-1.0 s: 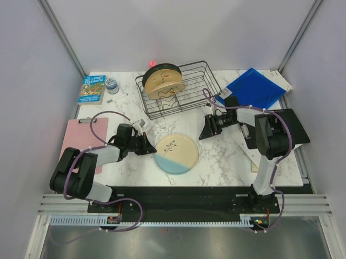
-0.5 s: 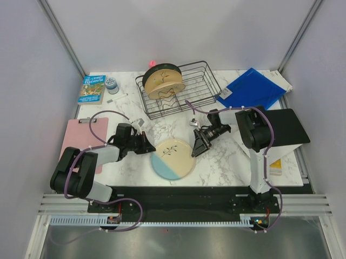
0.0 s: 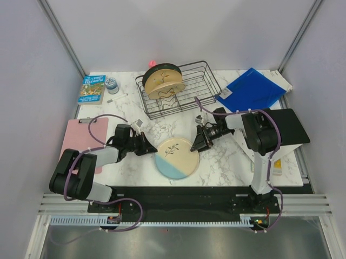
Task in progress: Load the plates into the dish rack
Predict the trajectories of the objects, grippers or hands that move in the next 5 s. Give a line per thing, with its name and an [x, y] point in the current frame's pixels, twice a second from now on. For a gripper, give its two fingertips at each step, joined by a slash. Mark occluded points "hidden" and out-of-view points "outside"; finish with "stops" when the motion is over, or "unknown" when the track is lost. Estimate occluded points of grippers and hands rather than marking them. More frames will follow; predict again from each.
cream and blue plate: [177, 158] [180, 149] [186, 124] [175, 97] [174, 85] [171, 89] [170, 94] [167, 91] [166, 89] stops
tan plate: [167, 90] [167, 90] [167, 90] [167, 90] [167, 90] [167, 90] [167, 90] [165, 87] [164, 85] stops
robot's left gripper: [157, 150]/[157, 150] [157, 150]/[157, 150] [128, 124]/[140, 121] [116, 128]/[129, 123] [116, 131]/[129, 126] [116, 131]/[128, 125] [116, 132]/[128, 126] [116, 134]/[128, 128] [117, 135]/[129, 129] [108, 120]/[123, 117] [109, 94]/[126, 97]
robot's right gripper: [191, 151]/[194, 153] [185, 148]/[185, 148] [191, 119]/[191, 118] [179, 84]/[179, 82] [178, 80]/[177, 77] [173, 85]/[173, 83] [171, 91]/[170, 89] [168, 86]/[166, 78] [166, 73]/[165, 62] [186, 65]/[200, 49] [217, 82]/[235, 81]

